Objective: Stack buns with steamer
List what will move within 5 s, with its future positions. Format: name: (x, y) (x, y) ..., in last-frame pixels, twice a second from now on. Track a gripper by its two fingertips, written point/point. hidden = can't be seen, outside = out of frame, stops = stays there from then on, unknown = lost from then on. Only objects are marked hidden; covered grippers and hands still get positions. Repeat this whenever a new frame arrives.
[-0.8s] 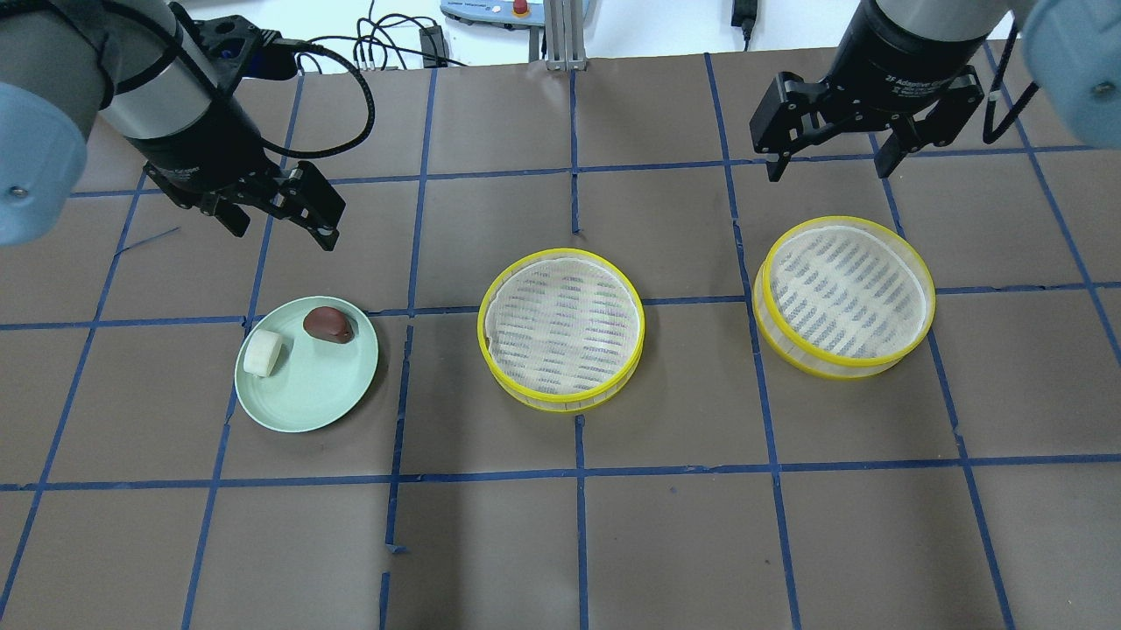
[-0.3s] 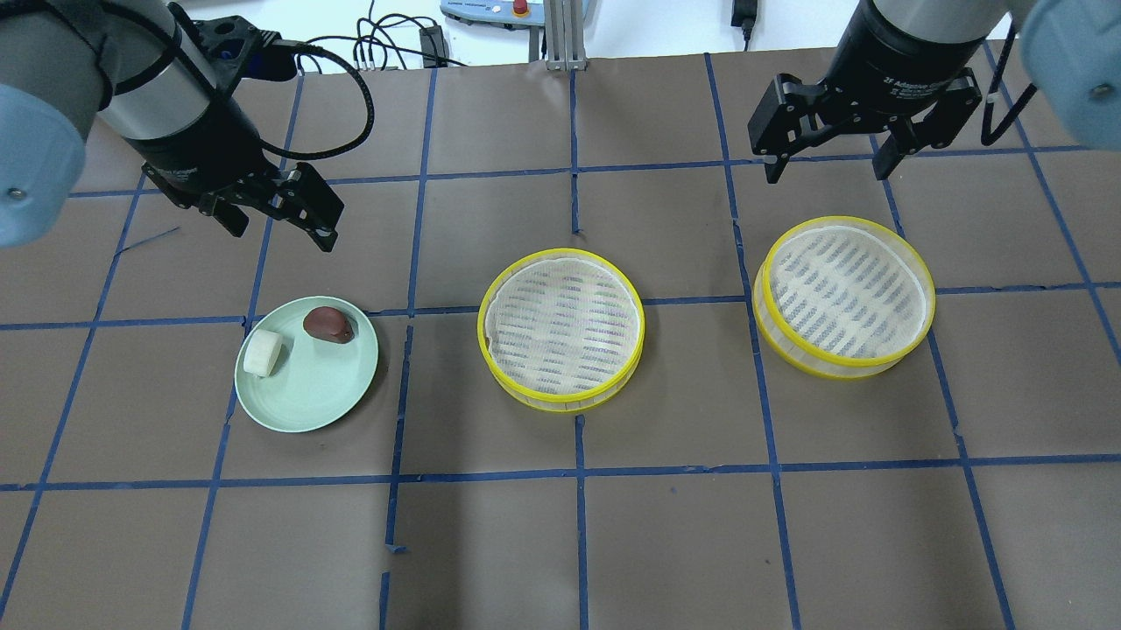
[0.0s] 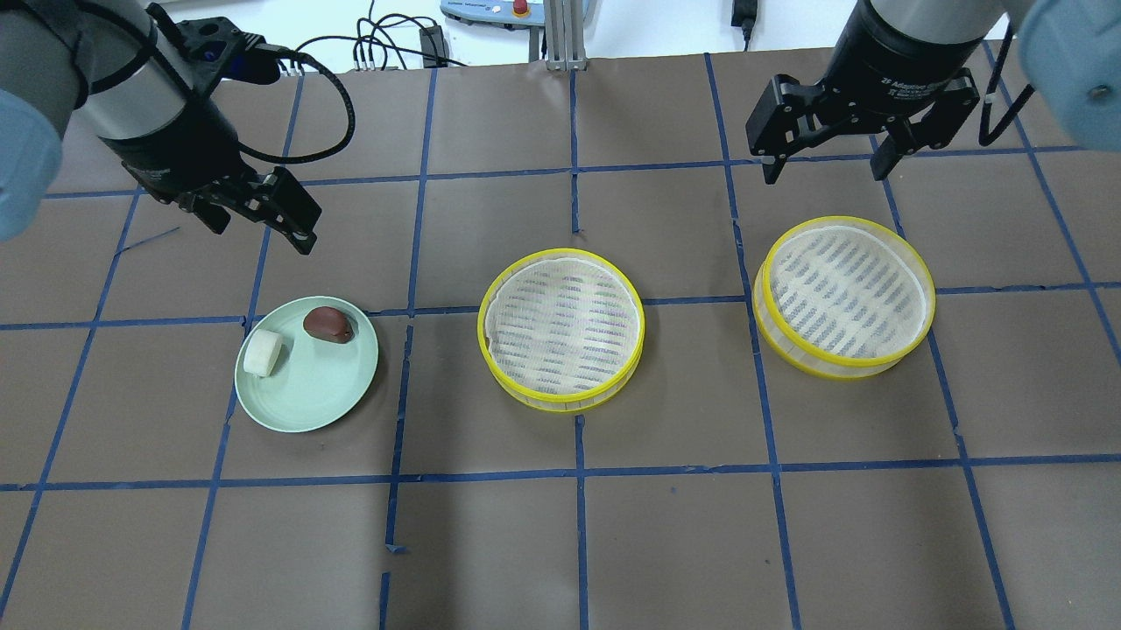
white bun: (263, 353) (263, 353) (263, 353) (263, 353) (264, 355) (279, 326) (406, 299) (481, 317) (497, 328) (508, 336) (508, 336)
robot's left gripper: (230, 233)/(310, 251) (197, 285)/(268, 297) (221, 316)/(281, 326) (243, 347)/(298, 356) (253, 364)/(268, 366) (269, 325)/(273, 326) (403, 300)/(407, 300) (481, 317)/(501, 313) (461, 312)/(524, 299) (344, 294)/(410, 297) (292, 324)/(351, 329)
robot's right gripper: (771, 175)/(870, 173) (770, 176)/(869, 173) (770, 175)/(869, 173) (769, 175)/(867, 173) (769, 175)/(868, 173) (777, 180)/(876, 178) (873, 202)/(970, 202) (909, 247)/(984, 246) (911, 281)/(973, 277) (901, 293)/(950, 288) (919, 295)/(926, 294)

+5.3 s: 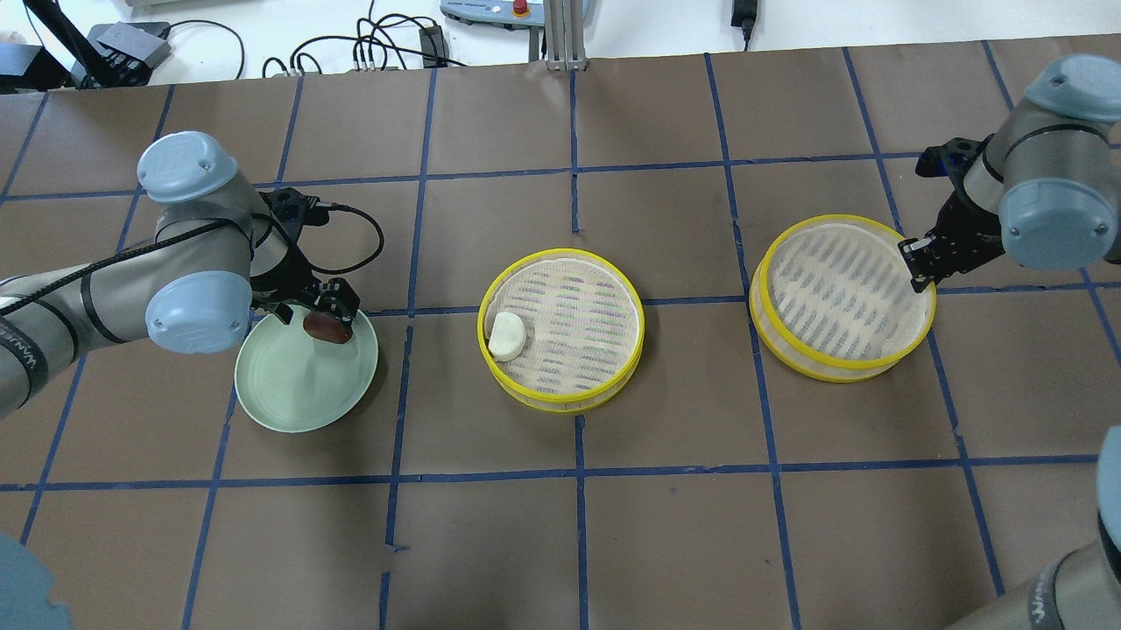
brown bun: (328, 324) (327, 322) (323, 312) (324, 291) (356, 260) (409, 253) (455, 252) (487, 270) (516, 294) (562, 316) (610, 322)
yellow steamer basket: (843, 297) (719, 263) (629, 276) (573, 301) (559, 307) stops
robot's left gripper: (298, 323)/(353, 328) (312, 325)/(350, 328) (318, 306)/(327, 307) (320, 285)/(328, 285) (353, 258)/(361, 258) (407, 253)/(415, 252) (456, 250)/(463, 248) (496, 259)/(504, 257) (491, 272)/(544, 251) (493, 280)/(560, 252) (455, 252)/(526, 239)
robot's right gripper: (907, 280)/(913, 280) (791, 254)/(797, 254) (683, 275)/(689, 274) (649, 283)/(655, 282) (637, 290)/(643, 289) (638, 294)/(644, 292) (622, 303)/(643, 298) (649, 250)/(715, 240) (763, 208)/(855, 207) (794, 224)/(898, 223) (792, 226)/(896, 225)

